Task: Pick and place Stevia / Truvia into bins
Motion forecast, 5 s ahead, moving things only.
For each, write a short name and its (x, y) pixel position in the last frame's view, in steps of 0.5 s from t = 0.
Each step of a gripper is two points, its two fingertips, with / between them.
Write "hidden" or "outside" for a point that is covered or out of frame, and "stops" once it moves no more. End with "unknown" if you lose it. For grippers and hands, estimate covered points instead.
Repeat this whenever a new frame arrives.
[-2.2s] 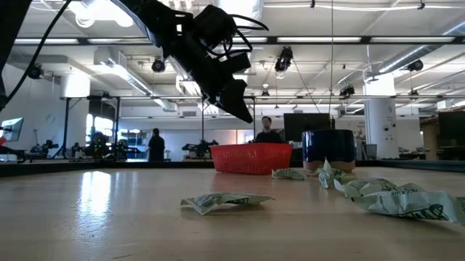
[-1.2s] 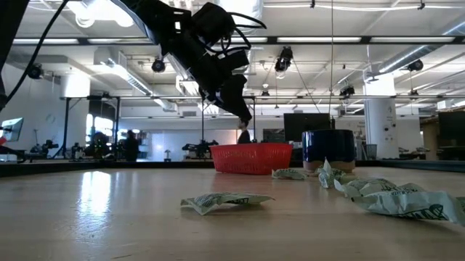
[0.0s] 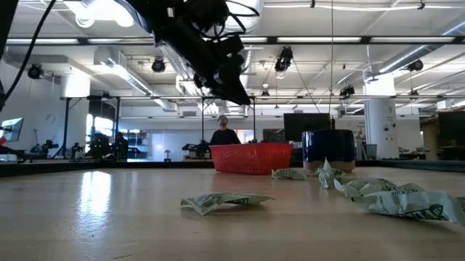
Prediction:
green and white sweetener packet: hidden hidden (323, 83) (302, 91) (267, 104) hidden hidden hidden hidden hidden hidden
robot's left gripper: (240, 103)/(246, 103) (203, 89)/(205, 89) (157, 113)/(159, 113) (158, 109)/(160, 102) (174, 94)/(176, 84) (195, 87)/(197, 74) (189, 123)/(188, 106) (204, 117)/(199, 90) (229, 155)/(229, 139) (212, 160)/(210, 152) (223, 198)/(226, 199)
robot's right gripper: outside outside (350, 73)/(350, 73) (283, 93)/(283, 93) (265, 105)/(265, 105) (259, 129)/(260, 129) (272, 98)/(272, 104) (381, 74)/(374, 83) (441, 64)/(433, 72) (446, 59)/(437, 68) (447, 60)/(438, 68)

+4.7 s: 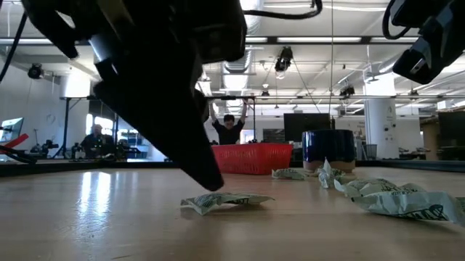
green and white sweetener packet: (227, 202) (235, 198) (276, 136) (298, 87) (280, 78) (261, 99) (242, 120) hidden hidden hidden hidden
robot's left gripper: (214, 180)/(212, 176) (226, 195)/(230, 196) (242, 181)/(243, 181) (317, 47)/(318, 46) (276, 77)/(276, 78) (241, 120)/(242, 120) (235, 127)/(235, 131) (217, 97)/(218, 97) (196, 66)/(199, 62) (194, 61)/(196, 54) (193, 60)/(196, 52)
robot's right gripper: (446, 60)/(437, 68) (447, 60)/(438, 68) (447, 60)/(438, 68) (433, 50)/(426, 58) (388, 53)/(384, 60) (348, 60)/(347, 66) (332, 99)/(332, 104) (355, 144)/(351, 148) (337, 149)/(330, 156) (333, 173)/(326, 178) (327, 168)/(325, 170)

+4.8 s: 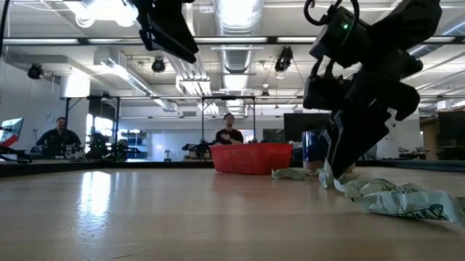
green and white sweetener packet: (339, 176) (325, 163) (310, 150) (296, 136) hidden hidden hidden hidden hidden hidden hidden
green and white sweetener packet: (289, 174) (289, 174) (289, 174) (289, 174) (289, 174) (289, 174) (289, 174) (289, 174) (289, 174) (290, 175) (285, 154)
robot's left gripper: (193, 60)/(195, 53) (193, 60)/(196, 53) (193, 60)/(196, 53) (193, 61)/(196, 53) (194, 60)/(196, 53) (195, 59)/(198, 52) (195, 60)/(198, 52) (201, 55)/(204, 49) stops
robot's right gripper: (332, 176)/(327, 179) (329, 169)/(328, 169) (328, 170)/(328, 170) (293, 131)/(293, 131) (256, 100)/(256, 100) (260, 116)/(261, 116) (264, 122)/(265, 123) (298, 141)/(297, 143) (296, 167)/(296, 169) (299, 177)/(299, 177) (297, 166)/(297, 166)

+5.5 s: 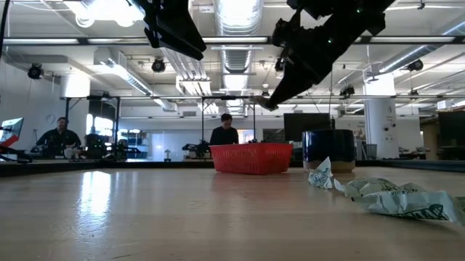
green and white sweetener packet: (315, 173) (315, 173) (315, 173) (315, 173) (315, 173) (315, 173) (315, 173) (316, 173) (318, 173) (319, 172) (313, 163)
robot's left gripper: (201, 57)/(203, 50) (202, 56)/(204, 49) (203, 54)/(206, 47) (203, 54)/(206, 47) (218, 59)/(221, 52) (218, 65)/(221, 57) (216, 70)/(219, 61) (213, 73)/(216, 65) stops
robot's right gripper: (269, 107)/(269, 107) (265, 109)/(265, 109) (254, 124)/(254, 124) (254, 117)/(257, 118) (316, 98)/(311, 105) (324, 133)/(324, 132) (317, 150)/(316, 148) (322, 171)/(320, 167) (324, 174)/(323, 172) (323, 169)/(323, 169) (318, 160)/(318, 160)

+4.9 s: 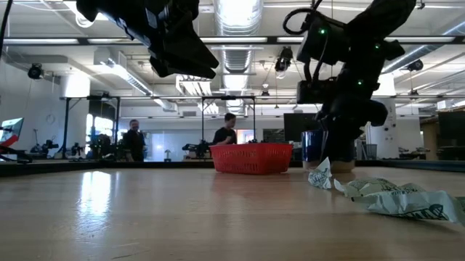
green and white sweetener packet: (320, 171) (285, 132) hidden hidden hidden hidden hidden hidden hidden hidden hidden
green and white sweetener packet: (320, 175) (320, 175) (320, 175) (320, 175) (320, 175) (320, 175) (320, 175) (321, 176) (323, 176) (333, 177) (331, 173)
robot's left gripper: (213, 74)/(215, 66) (212, 75)/(215, 67) (213, 75)/(216, 66) (213, 75)/(216, 66) (214, 73)/(217, 64) (217, 65)/(219, 52) (277, 72)/(275, 63) (300, 140)/(297, 143) (315, 154)/(309, 161) (316, 170)/(310, 178) (306, 180)/(305, 181)
robot's right gripper: (324, 167)/(324, 167) (283, 112)/(283, 112) (267, 128)/(267, 128) (265, 111)/(266, 114) (323, 78)/(313, 88) (316, 110)/(305, 115) (457, 165)/(439, 170) outside outside outside outside

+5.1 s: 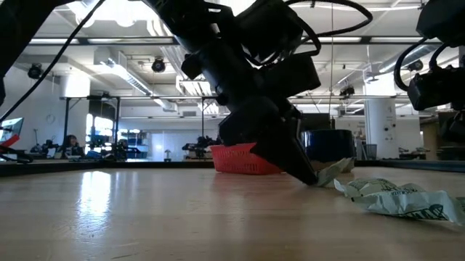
green and white sweetener packet: (331, 173) (299, 116) hidden hidden hidden hidden hidden hidden hidden hidden hidden
green and white sweetener packet: (366, 188) (366, 188) (366, 188) (366, 188) (366, 188) (366, 188) (366, 188) (363, 187) (360, 185) (360, 172) (306, 116)
robot's left gripper: (305, 180)/(305, 181) (308, 109)/(308, 109) (244, 115)/(244, 115) (232, 124)/(232, 124) (224, 128)/(226, 132) (217, 94)/(219, 91) (200, 70)/(203, 64) (194, 76)/(196, 70) stops
robot's right gripper: outside outside (442, 144)/(439, 150) (412, 136)/(412, 142) (388, 98)/(385, 107) (381, 82)/(371, 93) (381, 116)/(359, 131) (383, 179)/(359, 188) (377, 189)/(362, 193) (371, 186)/(371, 186) (318, 117)/(318, 118)

